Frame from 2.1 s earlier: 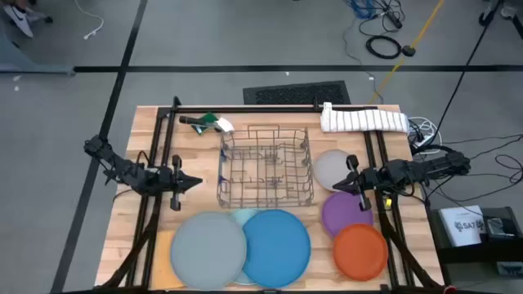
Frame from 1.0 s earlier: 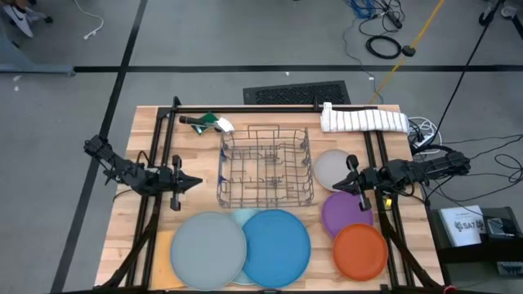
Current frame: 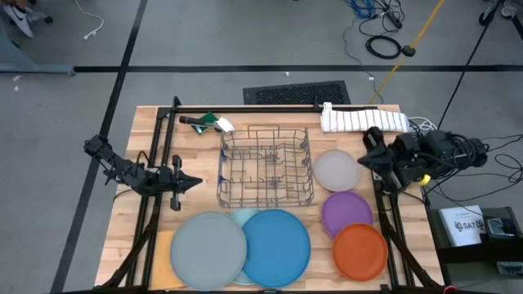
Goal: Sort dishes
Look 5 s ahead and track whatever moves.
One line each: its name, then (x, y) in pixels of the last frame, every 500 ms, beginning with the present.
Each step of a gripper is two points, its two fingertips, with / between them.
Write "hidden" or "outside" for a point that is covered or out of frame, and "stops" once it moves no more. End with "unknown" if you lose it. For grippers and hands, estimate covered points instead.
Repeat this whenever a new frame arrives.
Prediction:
robot's left gripper: (202, 181)/(202, 181) (202, 180)/(202, 181) (197, 174)/(197, 174) (196, 174)/(196, 174) (193, 170)/(193, 173) (193, 171)/(193, 173) (198, 177)/(197, 179) (198, 173)/(198, 175) stops
robot's right gripper: (355, 164)/(355, 164) (326, 201)/(326, 200) (320, 231)/(320, 231) (312, 238)/(311, 237) (282, 236)/(275, 225) (262, 240)/(254, 234) (252, 243)/(243, 238) (246, 238)/(237, 233) (242, 242)/(234, 236) (250, 250)/(241, 245) (252, 250)/(243, 245)

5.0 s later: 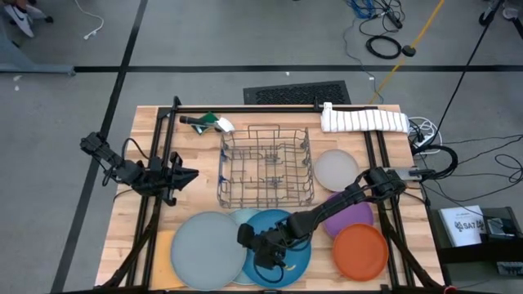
large gray plate: (208, 251) (208, 251) (208, 251) (207, 250) (204, 246) (204, 241) (198, 248) (196, 240) (205, 209) (220, 169) (235, 129)
dark blue plate: (275, 248) (275, 248) (275, 248) (274, 248) (269, 247) (264, 247) stops
robot's left gripper: (198, 173)/(198, 175) (198, 172)/(198, 174) (198, 171)/(198, 173) (198, 171)/(198, 173) (198, 171)/(198, 173) (198, 171)/(198, 173) (198, 171)/(198, 173) (163, 162)/(162, 165) (135, 158)/(132, 161) (132, 153)/(130, 156) (139, 150)/(137, 154)
robot's right gripper: (252, 250)/(243, 245) (249, 249)/(240, 245) (247, 246)/(240, 243) (243, 244)/(238, 242) (240, 242)/(240, 242) (241, 246)/(241, 246) (236, 251)/(236, 251) (234, 253)/(234, 253) (239, 236)/(239, 236) (253, 197)/(253, 197) (252, 159)/(252, 159)

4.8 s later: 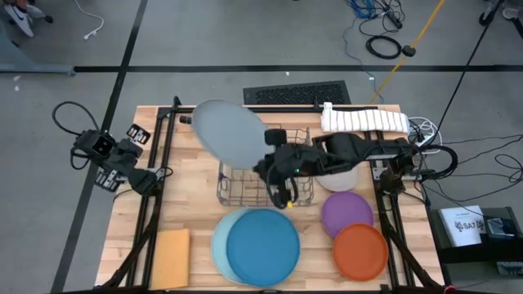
large gray plate: (233, 135) (237, 119) (227, 127) (226, 138) (226, 147) (225, 150) stops
robot's left gripper: (137, 153)/(135, 156) (145, 154)/(143, 157) (150, 156)/(148, 160) stops
robot's right gripper: (253, 169)/(253, 169) (245, 149)/(245, 149) (220, 153)/(220, 153) (219, 160)/(219, 160) (223, 167)/(223, 167) (221, 168)/(221, 168) (223, 173)/(223, 173) (222, 176)/(222, 176) (224, 179)/(224, 179) (221, 184)/(223, 181) (218, 187)/(222, 182)

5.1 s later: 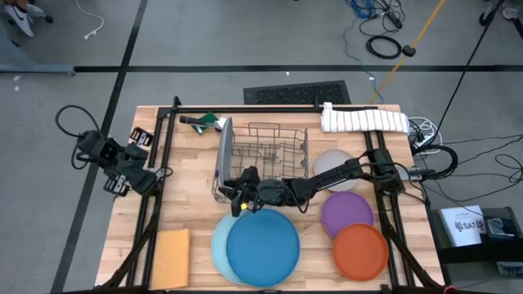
robot's right gripper: (218, 189)/(222, 183) (217, 193)/(221, 185) (217, 193)/(222, 183) (220, 190)/(226, 181) (228, 196)/(234, 185) (237, 203)/(241, 189) (250, 228)/(250, 211) (265, 244)/(264, 230) (272, 251)/(271, 238) (276, 259)/(276, 247) (285, 283)/(283, 271)

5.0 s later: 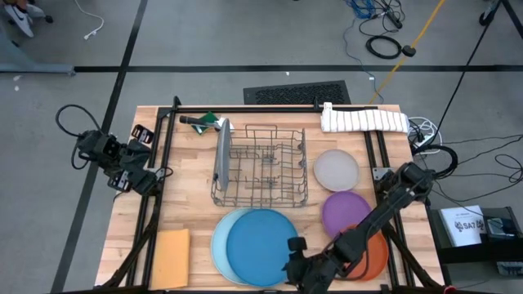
dark blue plate: (263, 247) (263, 247) (263, 247) (263, 247) (264, 247) (266, 243) (258, 265) (243, 246) (256, 205) (280, 172) (266, 162)
light blue plate: (247, 246) (247, 246) (247, 246) (247, 246) (248, 245) (256, 240) stops
robot's right gripper: (285, 283)/(283, 271) (291, 281)/(287, 269) (293, 275)/(288, 264) (294, 272)/(289, 262) (290, 268)/(288, 263) (284, 274)/(284, 274) (278, 290)/(278, 290) (263, 281)/(263, 280) (261, 238)/(261, 238) (275, 199)/(276, 199) (268, 189)/(268, 189)

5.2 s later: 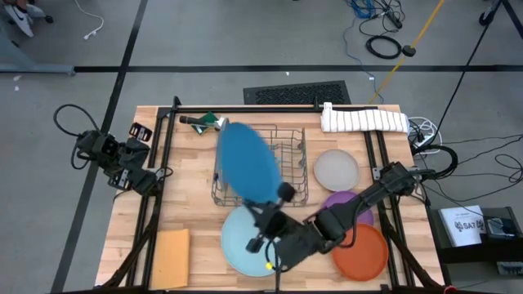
dark blue plate: (250, 164) (226, 149) (239, 144) (238, 150) (239, 151) (235, 154) (236, 155) (234, 155) (231, 154) stops
robot's right gripper: (243, 200)/(244, 199) (223, 180)/(223, 180) (238, 171)/(238, 171) (239, 165)/(239, 165) (238, 163)/(238, 163) (235, 165)/(235, 165) (238, 165)/(238, 165) (232, 167)/(233, 167) (228, 171)/(232, 167) (225, 177)/(232, 169) (237, 207)/(241, 194)

